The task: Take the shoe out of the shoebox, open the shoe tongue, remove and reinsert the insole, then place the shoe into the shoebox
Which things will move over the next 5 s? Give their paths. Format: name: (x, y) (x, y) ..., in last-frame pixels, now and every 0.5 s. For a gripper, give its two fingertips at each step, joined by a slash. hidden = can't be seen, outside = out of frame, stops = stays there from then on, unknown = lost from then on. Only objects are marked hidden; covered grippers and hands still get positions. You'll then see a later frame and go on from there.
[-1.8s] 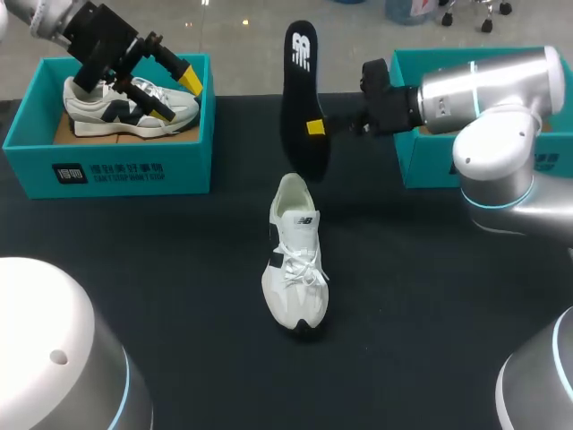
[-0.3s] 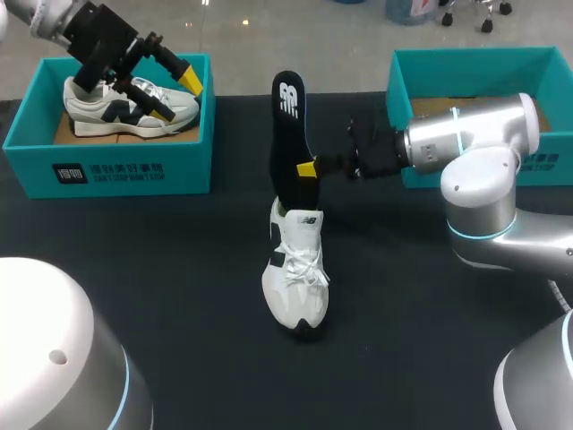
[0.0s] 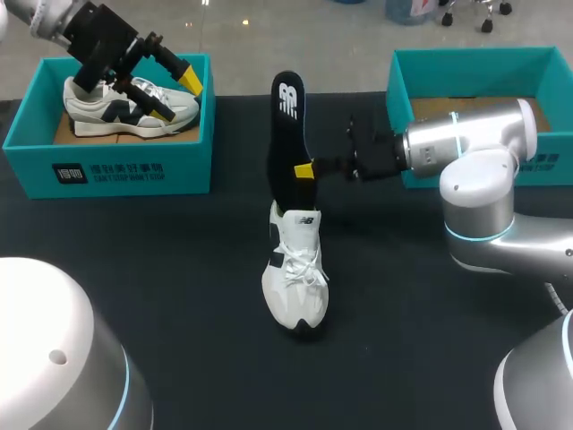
black insole: (290, 151) (290, 157) (290, 167) (290, 184) (291, 188) (290, 187) (291, 191) (291, 197) (292, 201) (291, 210) (291, 214)
right gripper: (295, 172)/(296, 176) (295, 178)/(296, 182) (295, 188)/(295, 193) (295, 204)/(295, 208) (292, 203)/(294, 210) (290, 196)/(292, 202) (289, 196)/(291, 201) (288, 198)/(290, 203) (287, 197)/(289, 203) stops

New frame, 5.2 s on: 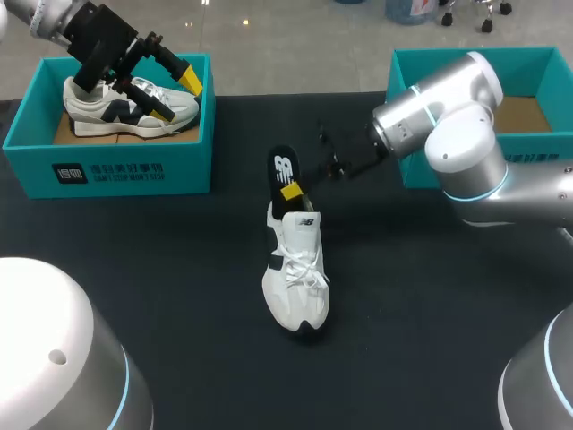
black insole: (291, 214) (291, 223) (293, 231) (294, 234) (293, 243) (293, 248) (294, 250) stops
right gripper: (284, 194)/(286, 200) (285, 203)/(287, 207) (284, 210)/(286, 214) (285, 199)/(286, 203) (282, 206)/(284, 211) (280, 211)/(282, 215) (279, 205)/(282, 209) (278, 202)/(281, 207) (277, 201)/(280, 205) (279, 193)/(281, 197) (284, 174)/(287, 178)

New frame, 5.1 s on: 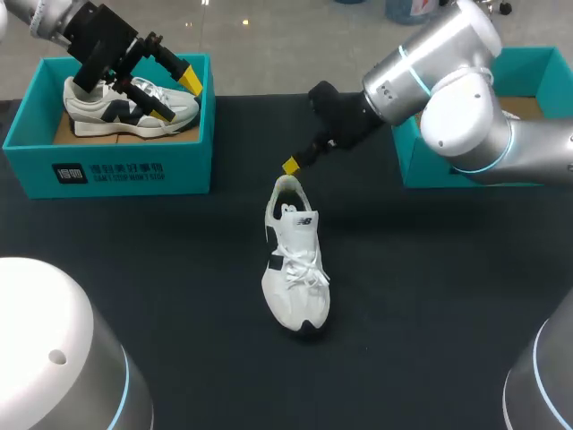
right gripper: (286, 170)/(288, 174) (298, 178)/(301, 181) (297, 180)/(301, 183) (298, 194)/(303, 197) (294, 206)/(299, 209) (290, 219)/(295, 221) (290, 230)/(296, 231) (291, 238)/(296, 239) (291, 233)/(296, 234) (290, 231)/(295, 231) (288, 230)/(293, 230)

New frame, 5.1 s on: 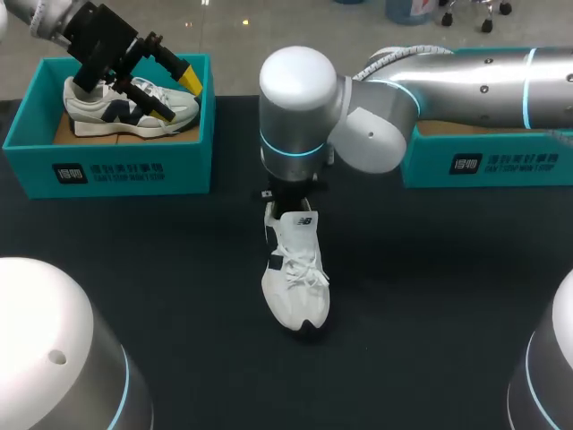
right gripper: (287, 229)/(293, 229) (288, 228)/(294, 228) (289, 226)/(295, 226) (294, 219)/(299, 218) (287, 229)/(308, 226) (278, 238)/(326, 230) (275, 242)/(329, 233) (282, 236)/(324, 231) (289, 233)/(311, 231) (294, 228)/(299, 228) (288, 218)/(293, 217)

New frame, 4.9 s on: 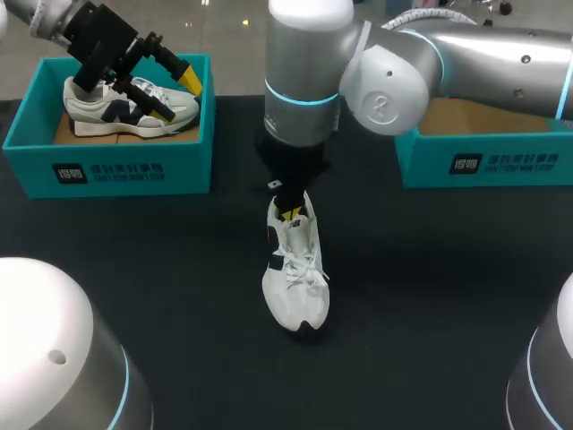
black insole: (296, 260) (296, 260) (296, 260) (296, 260) (296, 260) (296, 260) (296, 260) (295, 259) (295, 258) (302, 233) (307, 203)
white sneaker: (295, 259) (295, 259) (295, 259) (295, 259) (295, 259) (295, 259) (295, 259) (294, 258) (294, 257) (303, 230) (308, 199)
right gripper: (289, 219)/(294, 219) (285, 213)/(288, 211) (281, 206)/(283, 203) (280, 198)/(280, 194) (285, 193)/(285, 185) (286, 200)/(286, 185) (292, 206)/(292, 191) (291, 205)/(291, 194) (291, 204)/(291, 198) (294, 176)/(294, 170) (295, 144)/(295, 137)

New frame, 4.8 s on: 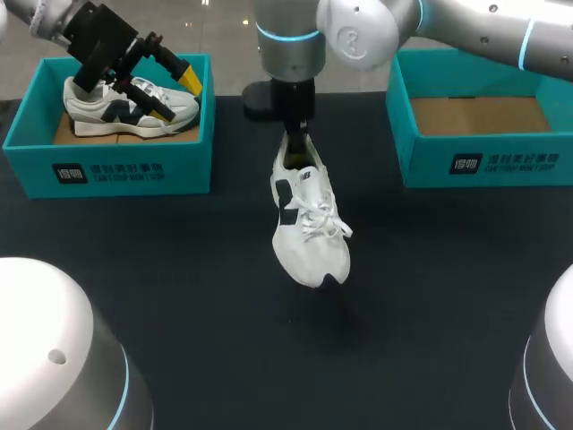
black insole: (307, 218) (306, 181) (306, 166) (338, 151) (389, 130) (415, 121) (443, 118) (481, 116) (519, 113) (557, 110) hidden
white sneaker: (308, 214) (307, 176) (307, 161) (340, 146) (391, 127) (417, 118) (444, 115) (482, 113) (520, 110) (558, 106) (571, 107)
right gripper: (296, 159)/(296, 153) (294, 120)/(294, 114) (293, 104)/(293, 98) (321, 90)/(321, 84) (368, 74)/(369, 67) (396, 68)/(397, 62) (425, 65)/(426, 59) (464, 63)/(465, 57) (503, 62)/(505, 56) (543, 61)/(544, 55) (569, 62)/(569, 56)

